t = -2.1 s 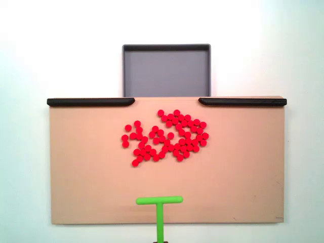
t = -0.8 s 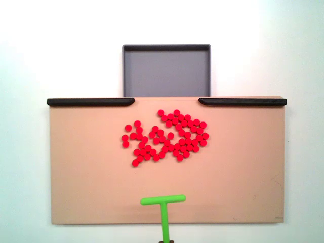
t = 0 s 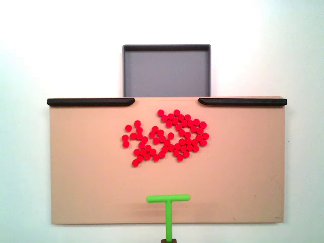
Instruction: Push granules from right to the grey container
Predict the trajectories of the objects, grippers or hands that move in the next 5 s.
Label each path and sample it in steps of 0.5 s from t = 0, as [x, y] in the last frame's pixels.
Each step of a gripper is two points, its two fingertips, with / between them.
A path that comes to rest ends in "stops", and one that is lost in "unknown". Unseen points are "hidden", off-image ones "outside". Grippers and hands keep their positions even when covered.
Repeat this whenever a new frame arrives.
green T-shaped pusher with brown handle: [169, 231] [168, 229] [214, 231] [248, 219] [256, 196] [256, 176] [256, 155] [251, 141] [249, 138] [249, 134] [247, 134]
black robot gripper: outside outside outside [270, 232]/[284, 214] [269, 218]/[282, 199] [269, 195]/[279, 176] [268, 172]/[276, 152] [263, 157]/[271, 137] [261, 154]/[268, 134] [261, 149]/[268, 129] [259, 148]/[266, 128]

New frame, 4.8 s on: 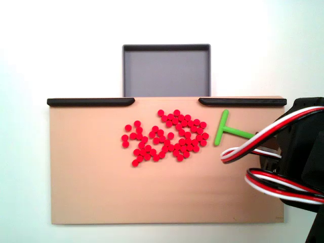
green T-shaped pusher with brown handle: [249, 134] [245, 133] [238, 132] [235, 132] [231, 131] [228, 130] [224, 129] [224, 129] [222, 127] [221, 126] [219, 124]
black robot gripper: [261, 149]/[268, 129] [257, 147]/[263, 128] [251, 147]/[257, 128] [247, 147]/[253, 127] [244, 146]/[250, 126] [241, 145]/[246, 125] [237, 144]/[242, 124] [236, 144]/[242, 124] [234, 143]/[240, 123] [232, 142]/[239, 122] [230, 141]/[237, 121]

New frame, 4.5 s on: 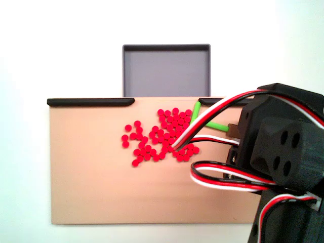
green T-shaped pusher with brown handle: [221, 126] [219, 124] [218, 122] [216, 120] [213, 118] [210, 117] [208, 117] [207, 116] [204, 115] [200, 114] [198, 113]
black robot gripper: [232, 142]/[239, 122] [230, 141]/[237, 121] [227, 140]/[236, 120] [225, 139]/[234, 119] [221, 138]/[231, 119] [217, 137]/[228, 119] [214, 137]/[225, 119] [212, 137]/[224, 120] [206, 136]/[220, 119] [202, 135]/[216, 119] [198, 134]/[213, 119]

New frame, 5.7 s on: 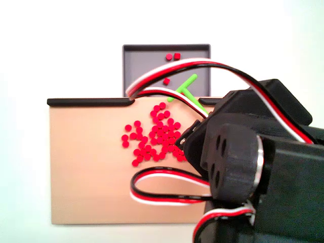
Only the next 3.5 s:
green T-shaped pusher with brown handle: [198, 109] [190, 134] [187, 172] [178, 192] [178, 201] [175, 201] [171, 200] [169, 200]
black robot gripper: [198, 133]/[215, 116] [199, 158]/[216, 143] [192, 199]/[213, 188] [169, 216]/[193, 215] [165, 223]/[190, 224] [163, 223]/[187, 224] [160, 223]/[184, 223] [158, 223]/[182, 223]

